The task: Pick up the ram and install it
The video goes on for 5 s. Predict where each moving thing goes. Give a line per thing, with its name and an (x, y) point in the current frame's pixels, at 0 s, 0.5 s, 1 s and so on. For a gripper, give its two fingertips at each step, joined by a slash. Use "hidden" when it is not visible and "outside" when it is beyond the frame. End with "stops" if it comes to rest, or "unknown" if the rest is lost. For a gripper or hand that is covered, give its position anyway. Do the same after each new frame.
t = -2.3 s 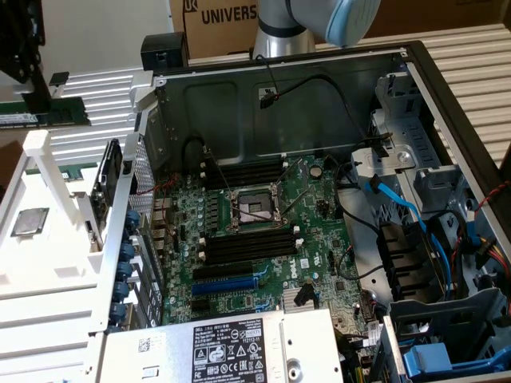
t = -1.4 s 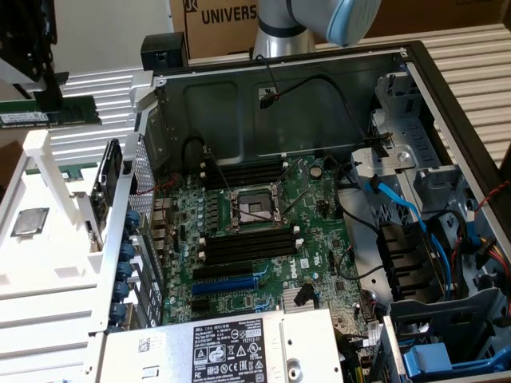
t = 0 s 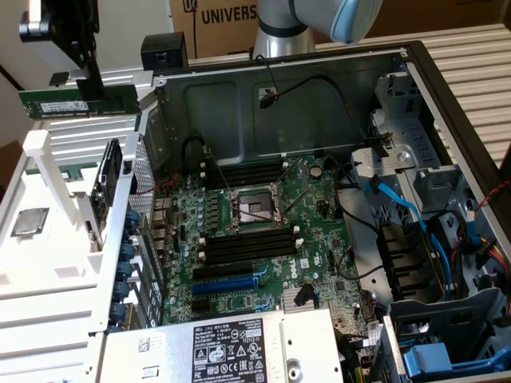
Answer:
green RAM stick: (80, 102) (99, 99) (119, 95) (139, 92) (158, 88) (177, 86) (196, 83) (215, 81) (226, 82) (229, 88) (231, 91)
black robot gripper: (92, 101)/(94, 95) (112, 97)/(114, 91) (132, 93)/(134, 88) (152, 90)/(154, 84) (172, 86)/(173, 81) (191, 83)/(192, 78) (211, 81)/(211, 75) (230, 78)/(230, 73) (241, 80)/(241, 75) (245, 86)/(244, 80) (246, 90)/(245, 84)

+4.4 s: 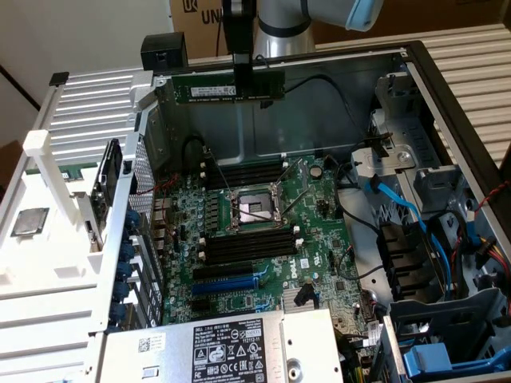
green RAM stick: (229, 87) (231, 90) (232, 93) (235, 95) (236, 97) (237, 101) (237, 104) stops
black robot gripper: (244, 85)/(244, 80) (245, 89)/(245, 83) (247, 92)/(246, 86) (249, 93)/(249, 87) (252, 95)/(251, 90) (252, 100)/(251, 94) (252, 102)/(251, 97) stops

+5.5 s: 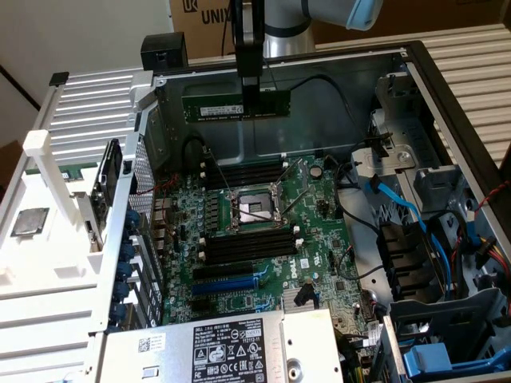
green RAM stick: (236, 106) (236, 111) (236, 115) (236, 120) (237, 126) (240, 137) (241, 147) (242, 155) (243, 163) (244, 170) (244, 177)
black robot gripper: (251, 105)/(250, 99) (251, 109)/(250, 104) (251, 114)/(250, 109) (251, 119)/(250, 114) (252, 125)/(252, 120) (254, 136)/(254, 130) (256, 146)/(255, 141) (256, 155)/(256, 149) (257, 162)/(256, 157) (258, 170)/(257, 164) (260, 177)/(259, 172)

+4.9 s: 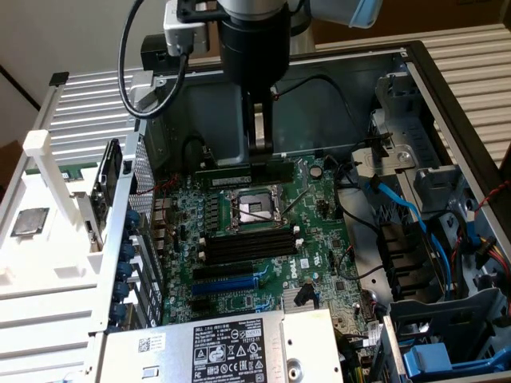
green RAM stick: (244, 176) (245, 181) (246, 187) (246, 192) (247, 196) (247, 200) (248, 205) (248, 210) (249, 214) (250, 217) (249, 221)
black robot gripper: (259, 176)/(259, 171) (260, 181)/(259, 176) (260, 187)/(260, 181) (261, 192)/(260, 186) (261, 196)/(260, 190) (261, 200)/(261, 195) (262, 205)/(261, 200) (263, 210)/(262, 205) (263, 214)/(263, 208) (264, 217)/(263, 212) (264, 221)/(263, 215)

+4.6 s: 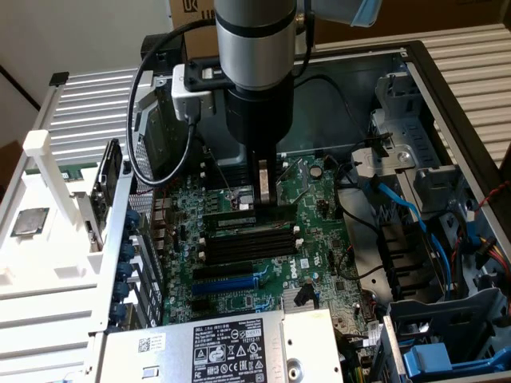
green RAM stick: (250, 218) (249, 221) (249, 224) (249, 225) (249, 226) (249, 228) (249, 229) stops
black robot gripper: (264, 218)/(263, 212) (264, 221)/(263, 216) (263, 224)/(262, 218) (263, 225)/(262, 219) (263, 226)/(262, 221) (263, 228)/(262, 222) (263, 229)/(262, 223) stops

